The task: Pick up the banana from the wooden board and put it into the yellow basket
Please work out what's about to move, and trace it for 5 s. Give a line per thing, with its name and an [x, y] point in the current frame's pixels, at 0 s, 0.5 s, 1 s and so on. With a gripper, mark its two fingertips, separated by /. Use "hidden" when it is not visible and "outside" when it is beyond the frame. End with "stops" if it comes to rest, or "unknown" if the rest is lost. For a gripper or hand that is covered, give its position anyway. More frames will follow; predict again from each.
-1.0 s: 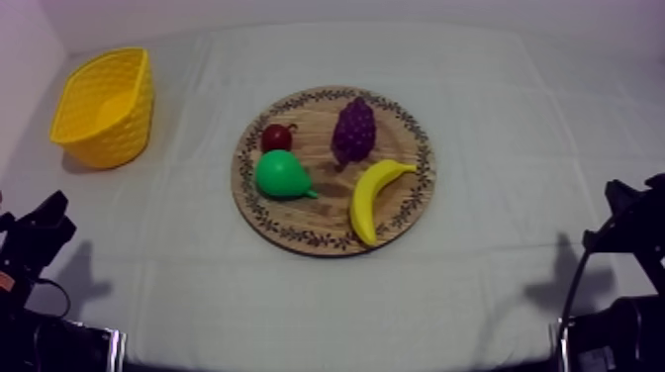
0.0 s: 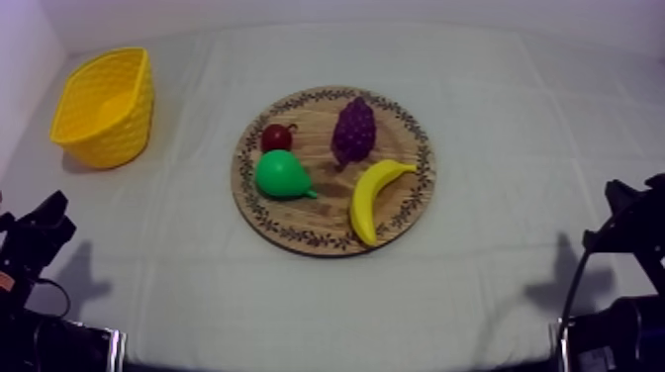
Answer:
yellow banana: [373, 194] [373, 194] [373, 194] [373, 194] [373, 194] [373, 194] [373, 194] [373, 194] [372, 194] [369, 194] [332, 121]
robot's left gripper: [64, 198]/[64, 198] [66, 199]/[66, 199] [84, 129]/[84, 128] [194, 27]/[195, 26] [328, 87]/[332, 87] [332, 166]/[348, 168] [321, 184]/[359, 186] [339, 187]/[376, 187] [346, 184]/[380, 184] [336, 200]/[364, 202] [338, 160]/[368, 161]

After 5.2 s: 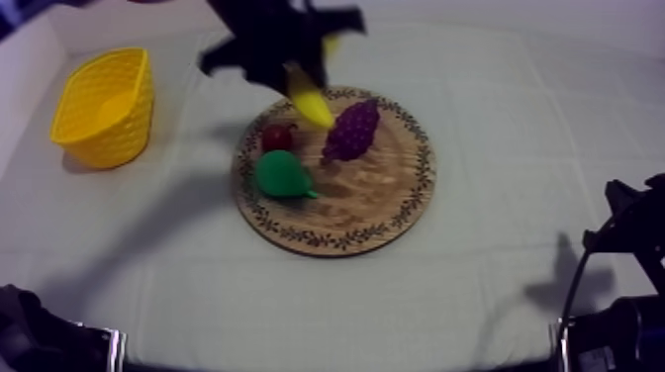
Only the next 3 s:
yellow banana: [311, 78] [169, 62] [92, 77] [106, 113] stops
robot's left gripper: [290, 99]/[321, 94] [113, 38]/[136, 25] [68, 89]/[88, 76] [74, 95]/[93, 82] [88, 67]/[89, 66] [53, 150]/[53, 150] [66, 196]/[66, 196]

